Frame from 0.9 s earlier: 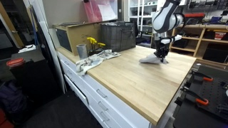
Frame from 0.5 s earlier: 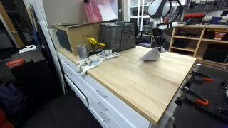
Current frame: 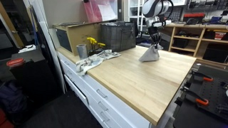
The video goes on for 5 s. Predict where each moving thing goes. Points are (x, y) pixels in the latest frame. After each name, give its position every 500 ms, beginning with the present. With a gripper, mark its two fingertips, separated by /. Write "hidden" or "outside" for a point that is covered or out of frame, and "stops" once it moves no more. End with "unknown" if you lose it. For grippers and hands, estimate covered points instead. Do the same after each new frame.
gripper: (157, 48)/(156, 49) (159, 52)/(158, 53) (160, 55)/(160, 55) (158, 52)/(157, 53) (157, 47)/(151, 49) (153, 45)/(144, 46) (156, 48)/(148, 48) (159, 53)/(156, 54) (155, 56)/(155, 56) (155, 54)/(155, 54) (154, 52)/(154, 52)

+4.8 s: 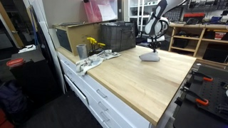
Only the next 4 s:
gripper: (154, 52)/(154, 52) (154, 55)/(154, 55) (152, 52)/(152, 52) (147, 47)/(146, 47) (146, 41)/(146, 41) (155, 29)/(151, 30) (158, 19)/(154, 20) (158, 7)/(155, 7) (159, 0)/(155, 0)

